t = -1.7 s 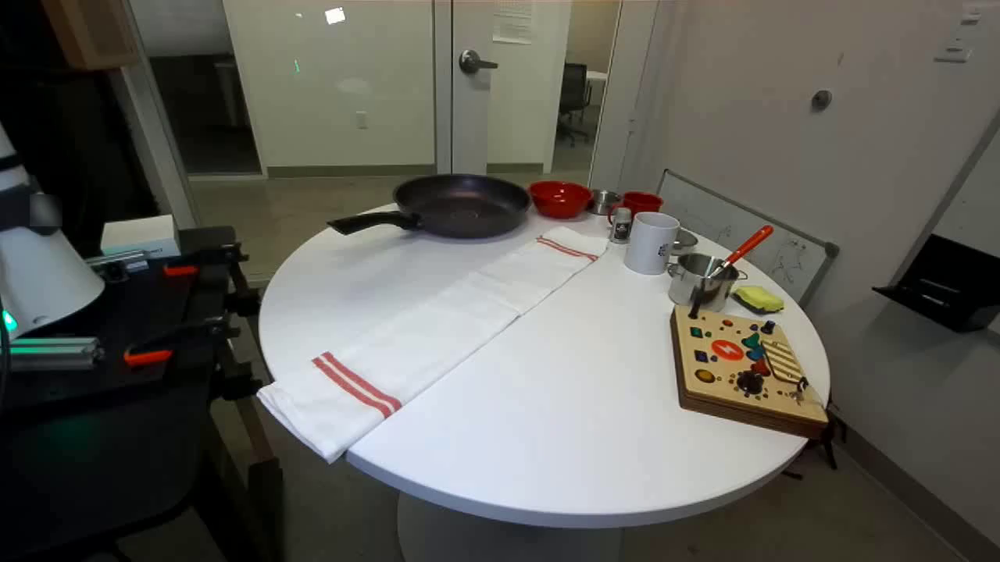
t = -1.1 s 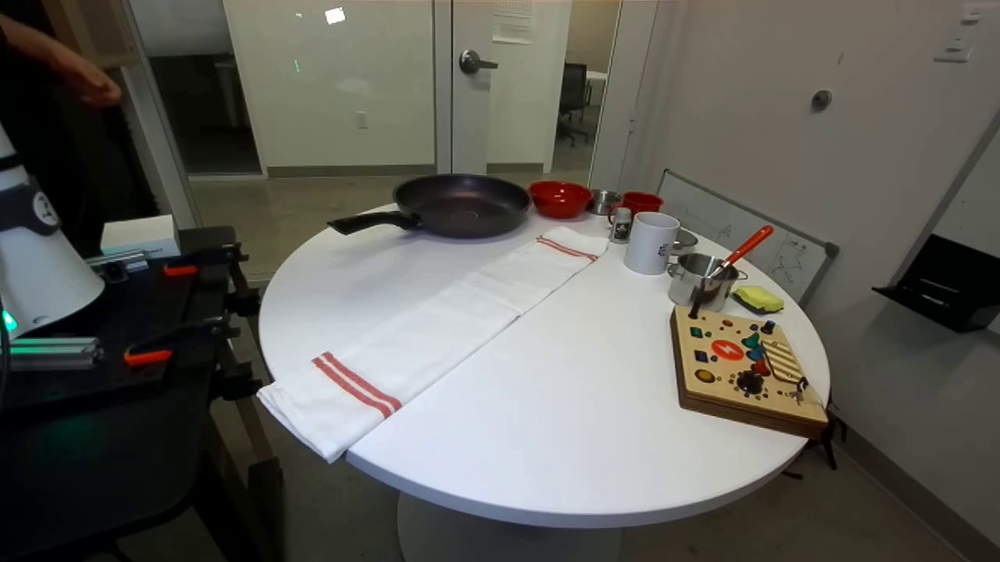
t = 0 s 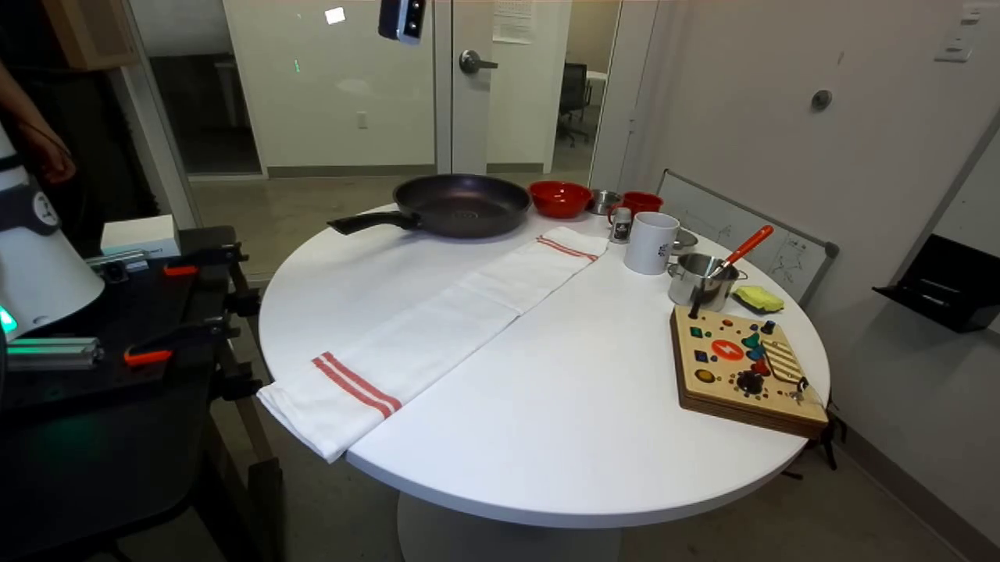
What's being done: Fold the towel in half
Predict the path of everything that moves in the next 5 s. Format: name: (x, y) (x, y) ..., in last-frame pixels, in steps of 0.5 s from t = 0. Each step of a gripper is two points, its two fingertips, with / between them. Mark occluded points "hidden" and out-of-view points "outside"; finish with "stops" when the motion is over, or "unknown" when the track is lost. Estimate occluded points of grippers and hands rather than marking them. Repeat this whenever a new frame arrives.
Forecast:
gripper: (408, 45)/(391, 42) (368, 84)/(393, 87) (271, 135)/(342, 151) (266, 136)/(340, 152) (245, 139)/(334, 150) (180, 140)/(294, 137) (185, 210)/(288, 183) (280, 235)/(361, 193) (245, 297)/(339, 255) (182, 319)/(285, 290) (139, 299)/(247, 282)

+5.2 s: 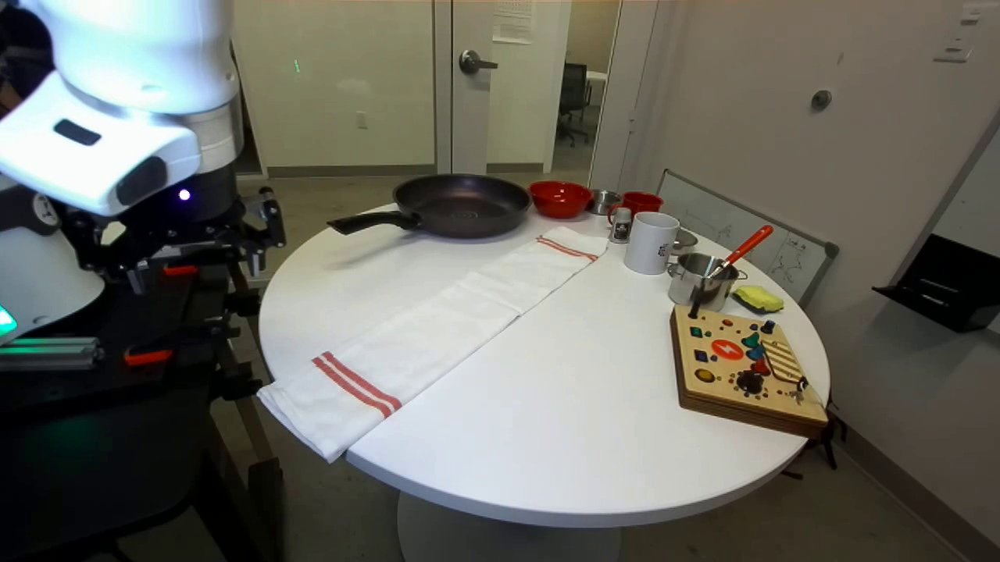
gripper: (143, 291)/(249, 276) (203, 316)/(297, 294) (208, 322)/(300, 299) (241, 350)/(330, 319) (237, 366)/(322, 330) (211, 395)/(285, 340) (231, 412)/(294, 347) (267, 397)/(326, 335) (275, 414)/(334, 351) (275, 441)/(337, 378) (288, 466)/(350, 401)

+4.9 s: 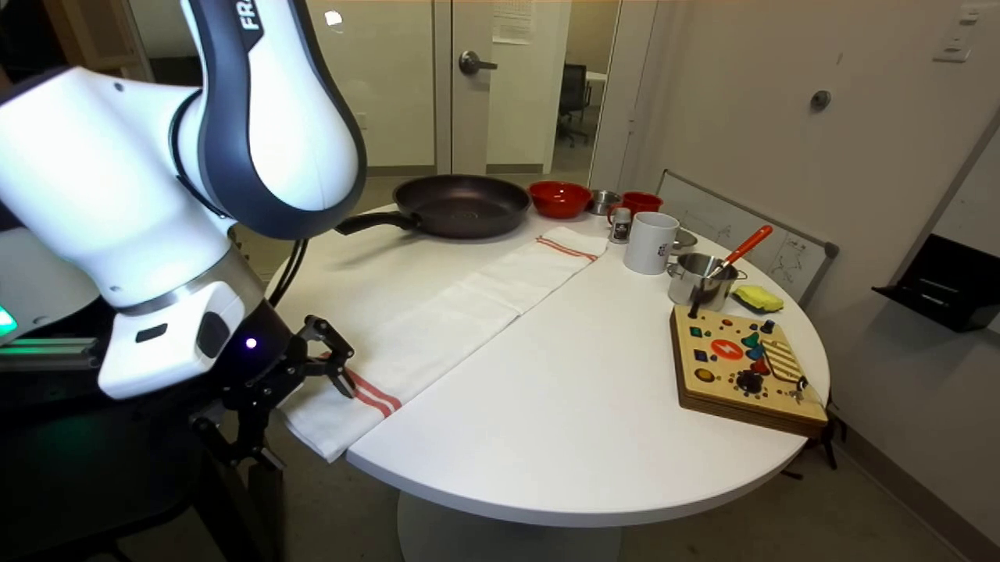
gripper: (283, 460)/(346, 396) (307, 466)/(367, 402) (315, 464)/(375, 405) (324, 467)/(379, 414) (309, 485)/(375, 423) (296, 487)/(351, 438) (303, 481)/(321, 467) (306, 467)/(308, 466) (278, 489)/(323, 459) (245, 511)/(335, 453) (247, 511)/(337, 453)

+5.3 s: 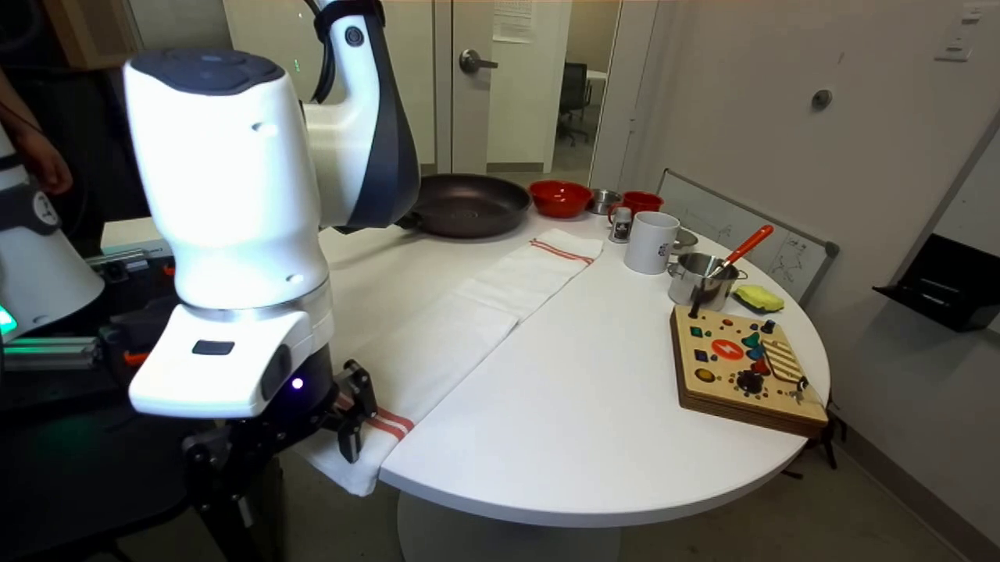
gripper: (253, 516)/(346, 459) (243, 508)/(340, 458) (251, 465)/(346, 424) (251, 430)/(340, 390) (238, 421)/(324, 373) (233, 396)/(314, 344) (252, 408)/(330, 349) (256, 414)/(334, 354) (248, 412)/(326, 353) (248, 412)/(326, 354) (267, 406)/(338, 346)

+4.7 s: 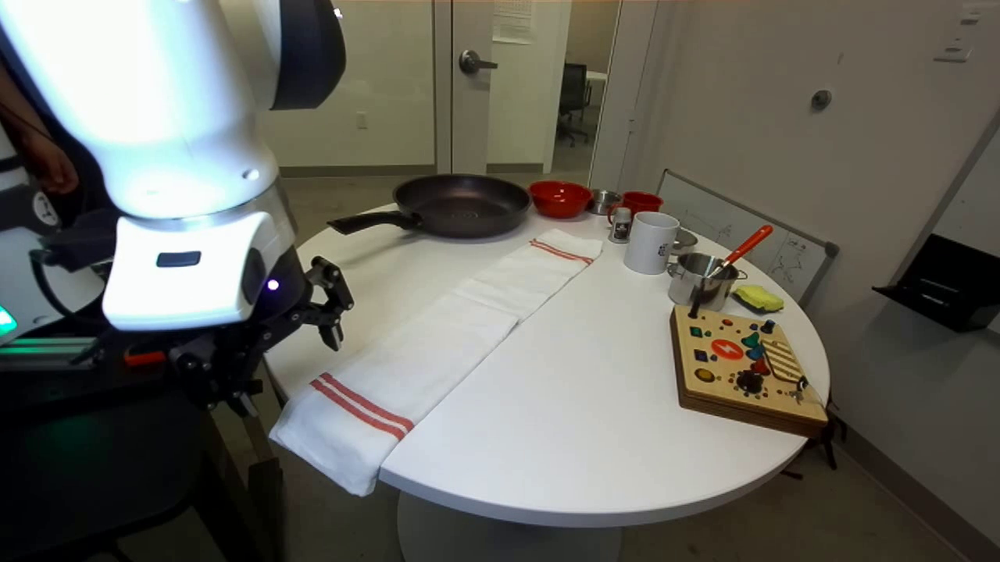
white towel with red stripes: (430, 353) (430, 353) (430, 353) (430, 353) (430, 353) (433, 356) (433, 356) (433, 358) (435, 360) (437, 362) (448, 363)
gripper: (255, 410)/(330, 351) (271, 412)/(339, 350) (270, 419)/(328, 352) (277, 417)/(328, 347) (298, 424)/(341, 354) (315, 440)/(358, 372) (315, 457)/(361, 389) (327, 455)/(363, 399) (332, 455)/(345, 437) (336, 459)/(338, 457) (348, 469)/(350, 467)

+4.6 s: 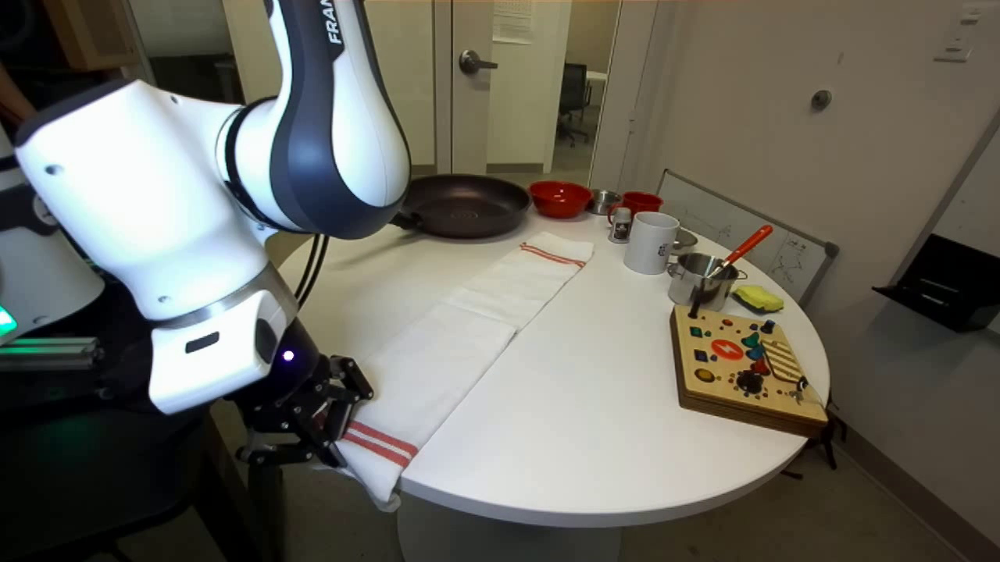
white towel with red stripes: (437, 362) (450, 363) (463, 363) (476, 360) (490, 349) (499, 332) (501, 319) (501, 313) (502, 309) stops
gripper: (339, 460)/(342, 457) (351, 471)/(353, 469) (374, 466)/(375, 464) (437, 442)/(439, 440) (467, 413)/(468, 411) (504, 349)/(504, 347) (500, 314)/(501, 313) (504, 298)/(504, 297) (500, 291)/(501, 290) (504, 282)/(504, 281) (505, 275)/(505, 274)

